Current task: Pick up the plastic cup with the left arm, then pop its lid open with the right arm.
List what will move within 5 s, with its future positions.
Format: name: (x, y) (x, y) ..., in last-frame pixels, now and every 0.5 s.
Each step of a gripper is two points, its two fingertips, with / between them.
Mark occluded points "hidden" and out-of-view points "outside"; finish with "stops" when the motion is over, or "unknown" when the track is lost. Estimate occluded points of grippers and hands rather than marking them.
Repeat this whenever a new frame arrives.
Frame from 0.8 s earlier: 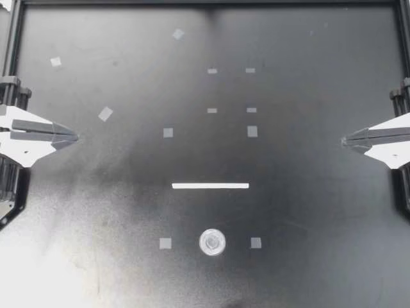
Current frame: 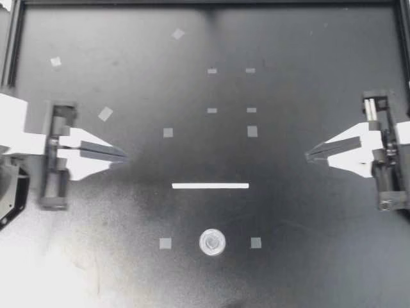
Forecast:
clear plastic cup: (212, 242) (212, 242) (212, 242) (212, 242) (212, 242) (212, 242) (212, 242) (212, 241) (210, 244) (210, 244) (208, 232)
clear plastic lid: (212, 243) (212, 243) (212, 243) (212, 243) (212, 243) (212, 243) (212, 243) (213, 241) (216, 244) (218, 244) (213, 232)
robot's left gripper: (119, 155)/(119, 156) (160, 174)/(157, 202) (171, 194)/(168, 227) (184, 215)/(180, 246) (193, 223)/(189, 254) (200, 225)/(196, 256) (204, 227)/(200, 258) (205, 227)/(201, 258) (209, 228)/(204, 258) (210, 232)/(206, 255) (210, 233)/(207, 247)
robot's right gripper: (315, 151)/(315, 151) (273, 177)/(273, 177) (238, 204)/(238, 204) (228, 225)/(228, 225) (223, 235)/(223, 235) (217, 243)/(217, 243) (219, 248)/(219, 248) (218, 241)/(218, 241) (224, 239)/(224, 239) (224, 238)/(224, 238) (241, 229)/(242, 221)

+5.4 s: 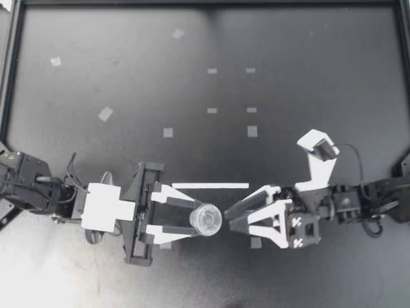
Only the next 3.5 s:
clear plastic lid: (208, 219) (206, 221) (220, 232) (234, 242) (245, 251) stops
robot's right gripper: (238, 224)/(230, 209) (242, 231)/(227, 211) (246, 230)/(238, 187) stops

